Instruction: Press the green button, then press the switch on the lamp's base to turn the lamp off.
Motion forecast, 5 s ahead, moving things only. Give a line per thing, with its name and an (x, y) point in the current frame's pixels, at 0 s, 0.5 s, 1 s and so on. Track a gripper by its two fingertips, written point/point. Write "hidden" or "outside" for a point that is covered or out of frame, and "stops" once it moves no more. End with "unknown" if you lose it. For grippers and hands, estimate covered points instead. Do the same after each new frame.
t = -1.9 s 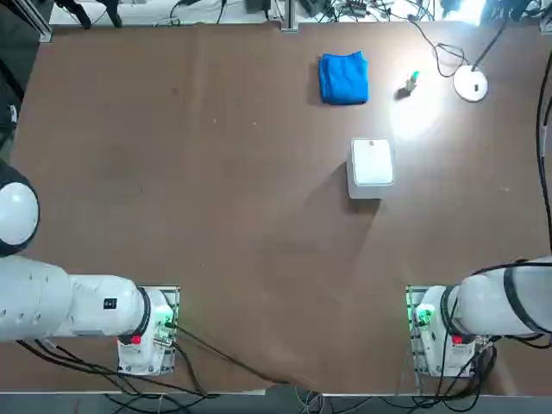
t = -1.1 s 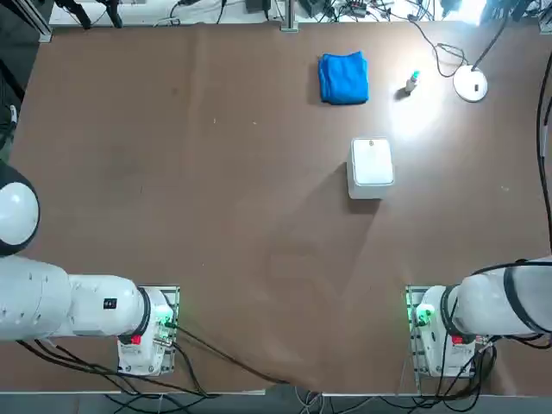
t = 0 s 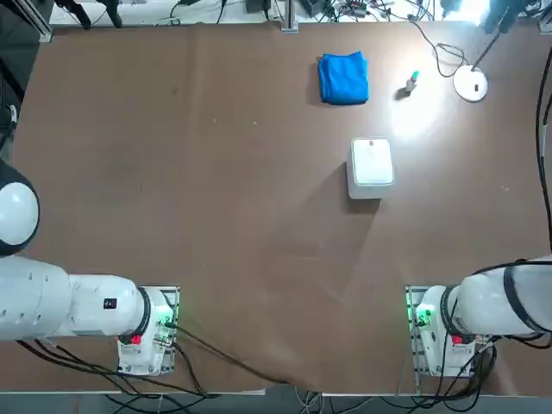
right gripper: (486, 33)/(503, 33) (490, 34)/(496, 34) (485, 34)/(490, 34) (447, 42)/(452, 43) (423, 46)/(428, 47) (416, 59)/(421, 60) (413, 68)/(419, 68) (412, 72)/(418, 72) stops

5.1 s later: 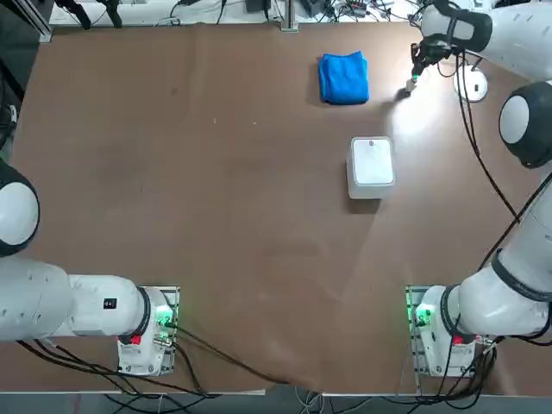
right gripper: (412, 74)/(417, 75) (425, 42)/(430, 43) (454, 32)/(460, 33) (491, 29)/(497, 30) (509, 59)/(515, 61) (492, 84)/(497, 85) (475, 85)/(478, 87) (473, 87)/(476, 88) stops

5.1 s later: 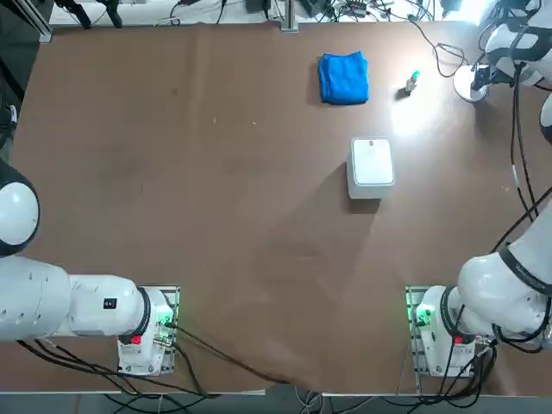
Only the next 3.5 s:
right gripper: (471, 88)/(474, 90) (470, 89)/(474, 91) (470, 91)/(474, 92) (470, 92)/(474, 94) (469, 92)/(474, 94) (474, 89)/(479, 91) (486, 64)/(502, 70) (470, 51)/(497, 52)

